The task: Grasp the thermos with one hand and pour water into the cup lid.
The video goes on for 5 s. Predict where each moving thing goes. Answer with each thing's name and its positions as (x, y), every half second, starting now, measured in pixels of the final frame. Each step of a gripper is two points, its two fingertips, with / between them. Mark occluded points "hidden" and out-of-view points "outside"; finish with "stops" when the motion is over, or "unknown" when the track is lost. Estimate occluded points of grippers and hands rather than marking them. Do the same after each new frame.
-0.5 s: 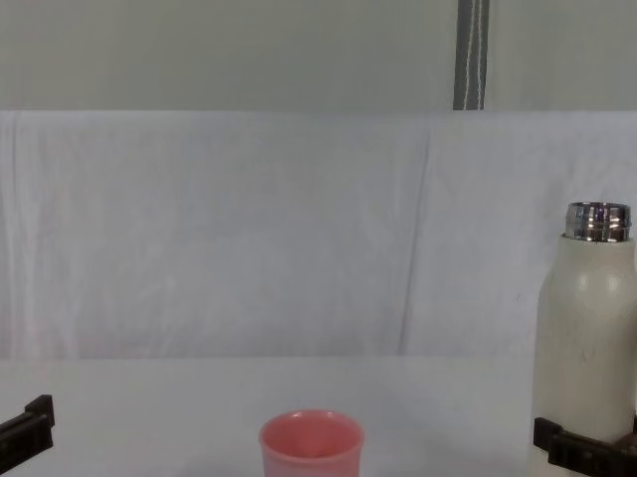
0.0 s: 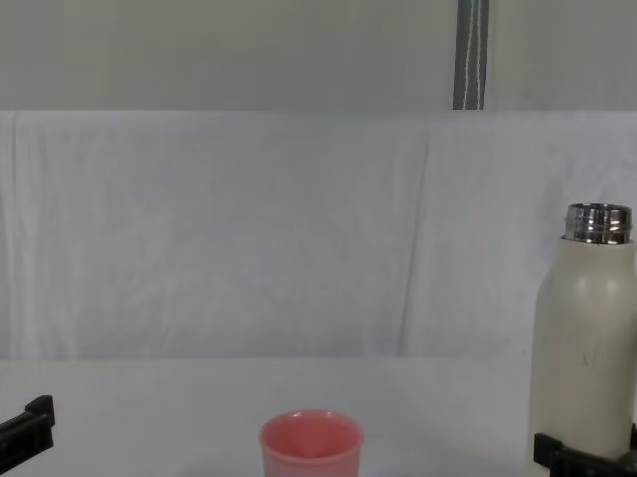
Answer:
robot's right gripper: (533, 437)/(603, 426) (546, 459)/(617, 447) (561, 444)/(632, 432) (595, 422)/outside (618, 385)/outside (633, 385)/outside (617, 384)/outside (575, 382)/outside (586, 397)/outside (584, 427)/outside (585, 422)/outside

